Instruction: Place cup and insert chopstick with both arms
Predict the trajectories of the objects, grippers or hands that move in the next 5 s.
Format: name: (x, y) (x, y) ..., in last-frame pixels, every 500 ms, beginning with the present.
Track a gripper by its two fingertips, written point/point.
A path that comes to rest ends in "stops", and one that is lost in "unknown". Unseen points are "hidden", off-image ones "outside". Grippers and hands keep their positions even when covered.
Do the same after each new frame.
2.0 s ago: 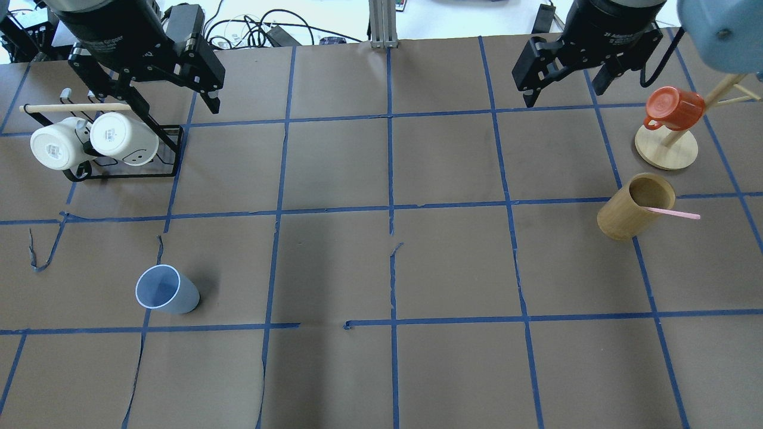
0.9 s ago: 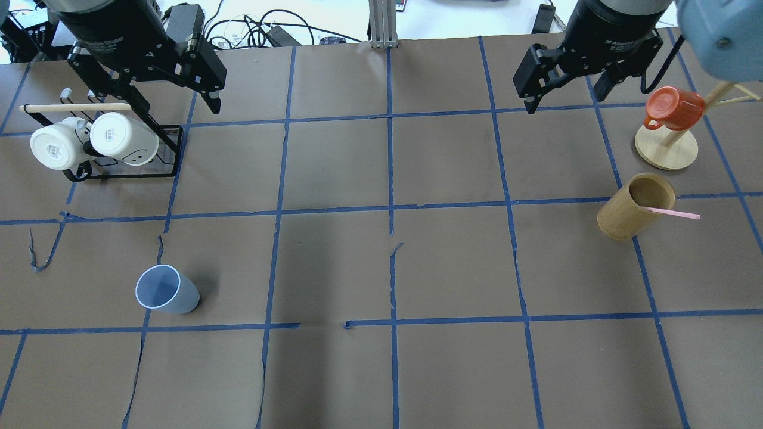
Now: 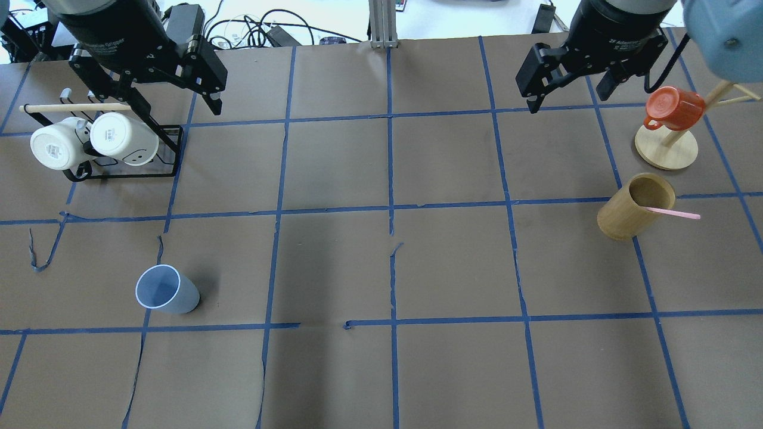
light blue cup: (167, 290) (167, 290) (167, 290) (167, 290) (167, 290) (167, 290) (167, 290) (167, 290) (167, 290) (168, 294) (164, 268)
robot's left gripper: (150, 115)/(216, 110) (148, 119)/(215, 115) (149, 129)/(215, 125) (149, 134)/(215, 130) (147, 134)/(213, 129) (145, 138)/(211, 134) (135, 213)/(195, 208) (155, 267)/(206, 264) (178, 300)/(221, 300) (182, 300)/(193, 300) (179, 280)/(181, 279)
robot's right gripper: (533, 107)/(597, 96) (544, 106)/(609, 96) (547, 119)/(612, 109) (543, 109)/(610, 103) (542, 104)/(610, 104) (543, 103)/(611, 106) (545, 105)/(613, 107) (549, 114)/(616, 111) (595, 117)/(660, 113) (642, 145)/(705, 149) (651, 175)/(713, 185)

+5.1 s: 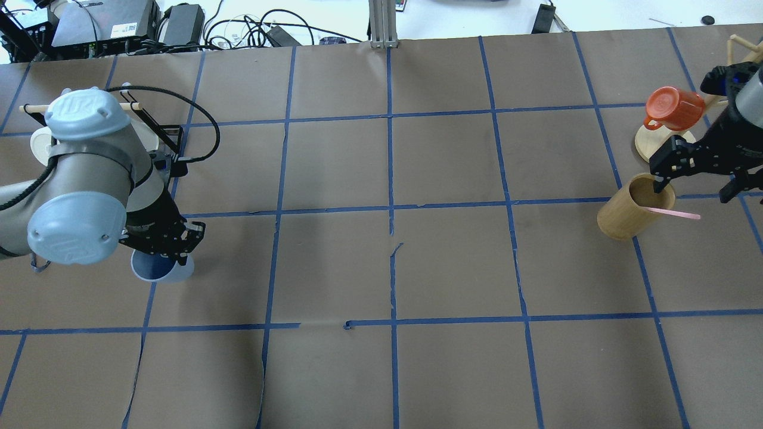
light blue cup: (162, 260) (228, 225) (293, 190) (352, 160) (372, 164) (387, 170) (396, 172) stops
pink chopstick: (664, 211) (664, 211) (664, 211) (665, 210) (671, 201) (677, 187) (688, 171) (665, 154) (588, 133) (512, 113) (450, 126)
robot's left gripper: (182, 264)/(184, 264) (244, 209)/(247, 209) (330, 178)/(332, 176) (366, 151)/(368, 150) (392, 149)/(394, 148) (402, 162)/(404, 161) (407, 165)/(410, 163) (373, 148)/(400, 128) (299, 110)/(346, 86) (193, 132)/(248, 125) (179, 135)/(238, 137)
robot's right gripper: (658, 187)/(719, 196) (660, 206)/(718, 215) (661, 212)/(709, 219) (675, 219)/(691, 221) (686, 212)/(691, 212) (695, 196)/(701, 196) (707, 171)/(714, 172) (725, 169)/(732, 170) (653, 151)/(660, 151) (528, 117)/(534, 118) (417, 133)/(423, 134)

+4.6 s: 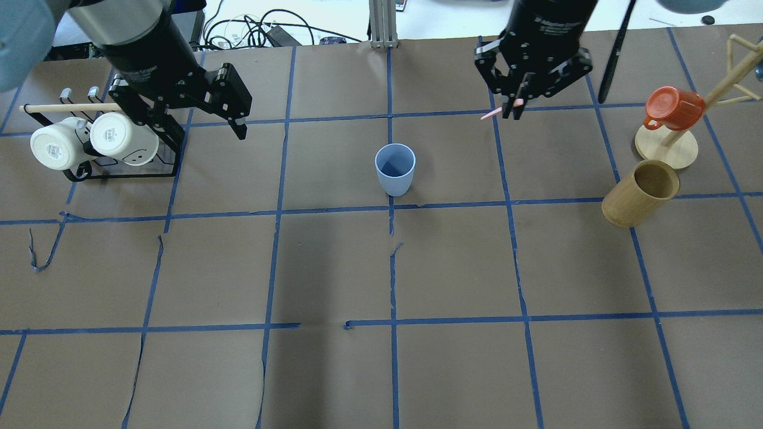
pink chopstick: (501, 110) (442, 128) (399, 146) (399, 159) (399, 171) stops
robot's left gripper: (188, 138)/(243, 133) (179, 133)/(238, 135) (177, 125)/(237, 122) (176, 123)/(237, 118) (174, 123)/(236, 118) (174, 127)/(236, 122) (174, 130)/(236, 124) (174, 132)/(236, 126) (175, 133)/(237, 128) (176, 133)/(237, 128) (155, 132)/(220, 131)
robot's right gripper: (510, 115)/(516, 116) (410, 137)/(416, 138) (396, 158)/(401, 158) (397, 171)/(402, 171) (396, 175)/(401, 176) (393, 177)/(405, 177) (389, 171)/(411, 173) (428, 128)/(457, 125) (517, 111)/(560, 95) (525, 105)/(584, 86) (530, 101)/(591, 86)

